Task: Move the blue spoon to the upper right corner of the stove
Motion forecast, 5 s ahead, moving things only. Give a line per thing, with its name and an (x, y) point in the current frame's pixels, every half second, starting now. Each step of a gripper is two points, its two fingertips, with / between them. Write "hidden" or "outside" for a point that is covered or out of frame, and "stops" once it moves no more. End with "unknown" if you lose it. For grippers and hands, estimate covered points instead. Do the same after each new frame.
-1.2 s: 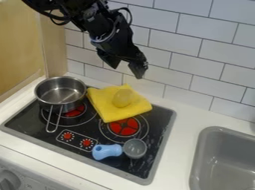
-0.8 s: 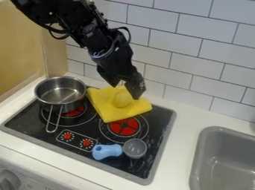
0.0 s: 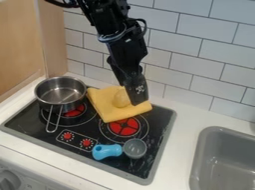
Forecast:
blue-handled spoon with grey bowl: (120, 150) (120, 150) (120, 150) (122, 151) (125, 152) (128, 154) (140, 131) (157, 111) (188, 118) (196, 125) (194, 131)
black robot gripper: (140, 103)/(125, 87) (134, 129)/(123, 111) (128, 155)/(120, 135) (126, 166)/(119, 147) (125, 167)/(119, 150) (125, 168)/(119, 154) (139, 147)/(133, 135) (160, 127)/(152, 117) (193, 134)/(179, 128) (202, 139)/(186, 134) (200, 146)/(183, 141)

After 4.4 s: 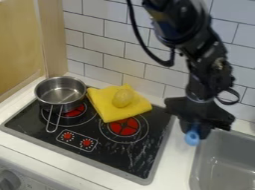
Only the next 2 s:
blue-handled spoon with grey bowl: (196, 123) (194, 130) (192, 132) (189, 131) (188, 132)
black robot gripper: (203, 138)/(186, 133) (200, 145)/(184, 139) (198, 147)/(182, 141) (199, 144)/(175, 135) (202, 141)/(170, 129)

